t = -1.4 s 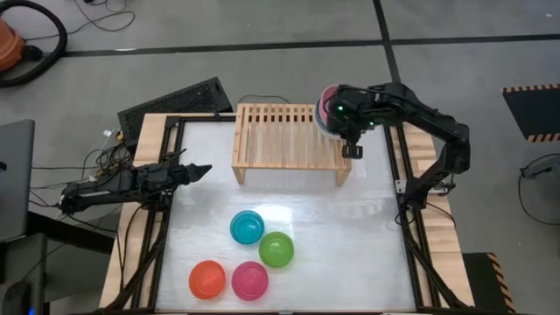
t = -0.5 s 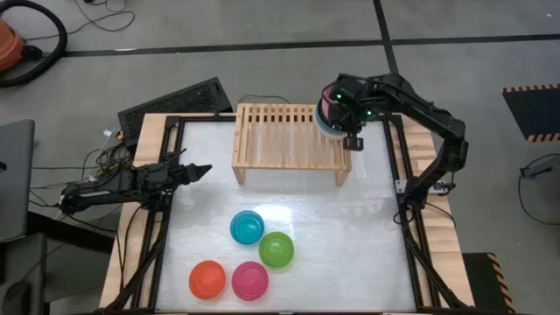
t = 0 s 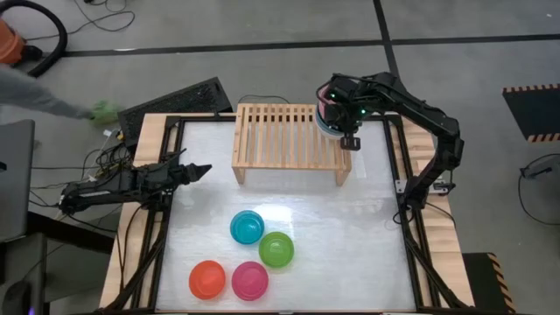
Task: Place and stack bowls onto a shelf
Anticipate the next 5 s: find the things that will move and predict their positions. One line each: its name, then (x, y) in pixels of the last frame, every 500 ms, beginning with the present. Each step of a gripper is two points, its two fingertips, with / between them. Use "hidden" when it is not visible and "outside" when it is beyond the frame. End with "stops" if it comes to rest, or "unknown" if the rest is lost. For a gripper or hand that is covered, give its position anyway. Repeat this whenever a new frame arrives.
robot's left gripper: (205, 167)/(211, 166) (205, 167)/(211, 166) (205, 167)/(211, 166) (205, 167)/(211, 166) (204, 166)/(211, 165) (204, 165)/(211, 164) (210, 173)/(214, 173) (224, 188)/(225, 192) (230, 208)/(237, 219) (235, 217)/(244, 229) (237, 219)/(240, 222)
robot's right gripper: (339, 129)/(339, 129) (339, 130)/(339, 128) (339, 134)/(339, 124) (338, 120)/(339, 108) (334, 105)/(334, 105) (333, 123)/(333, 123) (327, 111)/(329, 107) (339, 122)/(343, 116) (340, 134)/(347, 120) (338, 143)/(343, 130) (338, 143)/(343, 130)

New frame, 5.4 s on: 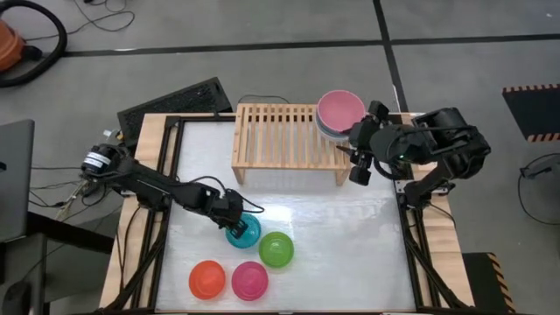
small blue bowl: (243, 231) (250, 193) (241, 160) (241, 149) (245, 145) (249, 145) (251, 146) (253, 148) (253, 134) (250, 140) (256, 141)
robot's left gripper: (239, 222)/(239, 222) (244, 189)/(244, 189) (233, 148)/(233, 148) (229, 128)/(229, 128) (238, 127)/(238, 127) (242, 130)/(242, 130) (245, 132)/(245, 133) (242, 123)/(249, 135) (203, 95)/(220, 110) (190, 95)/(208, 108) (193, 101)/(209, 114)
robot's right gripper: (337, 145)/(342, 132) (291, 151)/(297, 139) (259, 154)/(265, 142) (252, 140)/(259, 129) (254, 142)/(261, 131) (262, 142)/(268, 131) (266, 136)/(267, 134) (265, 136)/(265, 136) (264, 110)/(264, 109) (255, 129)/(255, 129) (266, 134)/(266, 134)

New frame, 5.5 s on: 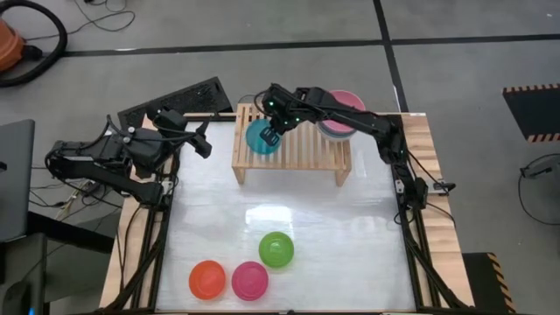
small orange bowl: (207, 280) (207, 280) (207, 280) (207, 280) (207, 280) (207, 280) (207, 280) (205, 282) (205, 267) (214, 202) (222, 141)
robot's left gripper: (193, 102)/(209, 115) (195, 104)/(211, 116) (209, 143)/(216, 160) (202, 222)/(204, 236) (200, 245)/(203, 261) (203, 257)/(205, 273) (200, 263)/(204, 270) (192, 268)/(197, 274) (199, 268)/(199, 268) (205, 201)/(205, 201) (211, 137)/(211, 137)
robot's right gripper: (273, 126)/(273, 126) (272, 121)/(275, 118) (279, 105)/(288, 97) (298, 95)/(306, 87) (300, 103)/(307, 95) (301, 106)/(308, 97) (302, 113)/(309, 104) (303, 116)/(309, 107) (303, 116)/(309, 106) (301, 117)/(307, 107) (286, 120)/(292, 108)

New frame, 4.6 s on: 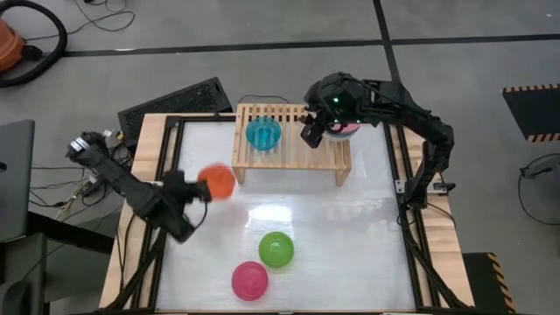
small orange bowl: (216, 182) (223, 130) (234, 109) (239, 111) (245, 113) (250, 115) (250, 127) (257, 122) (265, 119) (265, 122) (264, 125)
robot's left gripper: (207, 181)/(207, 181) (209, 128)/(209, 128) (216, 104)/(216, 104) (228, 100)/(228, 100) (236, 99)/(236, 99) (240, 101)/(242, 103) (230, 88)/(242, 100) (203, 76)/(218, 88) (203, 93)/(215, 104) stops
robot's right gripper: (298, 119)/(304, 109) (282, 119)/(288, 107) (256, 115)/(263, 102) (252, 108)/(260, 96) (263, 111)/(267, 105) (267, 110)/(267, 109) (265, 110)/(265, 110) (267, 100)/(268, 99) (271, 109)/(271, 108) (273, 109)/(274, 109) (272, 115)/(273, 115)

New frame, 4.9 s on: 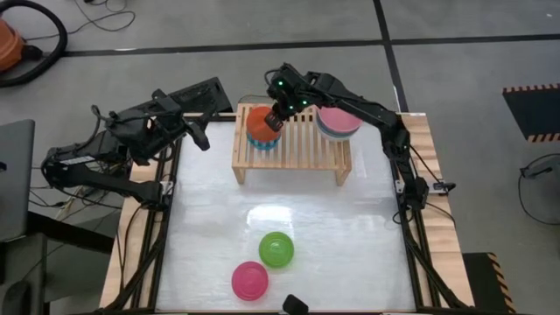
robot's left gripper: (201, 94)/(213, 105) (201, 94)/(213, 105) (202, 95)/(214, 106) (202, 96)/(214, 107) (201, 100)/(213, 110) (201, 99)/(213, 110) (215, 165)/(218, 177) (217, 229)/(220, 239) (231, 257)/(233, 269) (226, 252)/(226, 265) (200, 210)/(197, 223)
robot's right gripper: (271, 113)/(272, 113) (273, 117)/(274, 116) (271, 116)/(276, 110) (260, 102)/(260, 102) (256, 105)/(256, 105) (257, 101)/(258, 100) (311, 148)/(312, 144) (312, 157)/(315, 152) (314, 154)/(315, 148) (295, 180)/(295, 174) (258, 248)/(259, 242)

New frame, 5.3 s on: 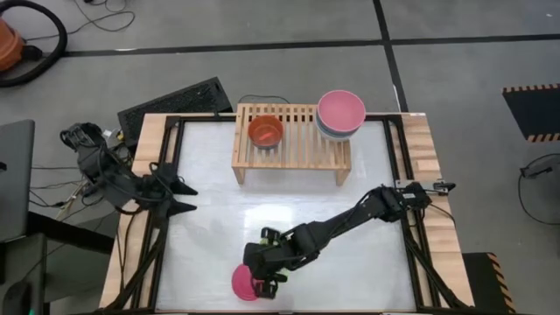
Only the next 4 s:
small magenta bowl: (249, 281) (249, 281) (249, 281) (253, 273) (259, 253) (261, 204) (263, 154) (265, 117) (267, 122)
small green bowl: (277, 249) (277, 249) (277, 249) (282, 245) (290, 238) stops
robot's left gripper: (198, 194)/(196, 207) (199, 196)/(199, 210) (199, 194)/(199, 208) (199, 192)/(199, 206) (200, 191)/(200, 205) (200, 186)/(201, 199) (199, 181)/(202, 193) (198, 172)/(203, 183) (197, 171)/(202, 182)
robot's right gripper: (252, 269)/(253, 261) (262, 297)/(257, 281) (265, 297)/(259, 283) (267, 287)/(265, 282) (265, 277)/(265, 276) (248, 220)/(248, 220) (252, 126)/(252, 126) (260, 134)/(260, 134) (266, 134)/(266, 134)

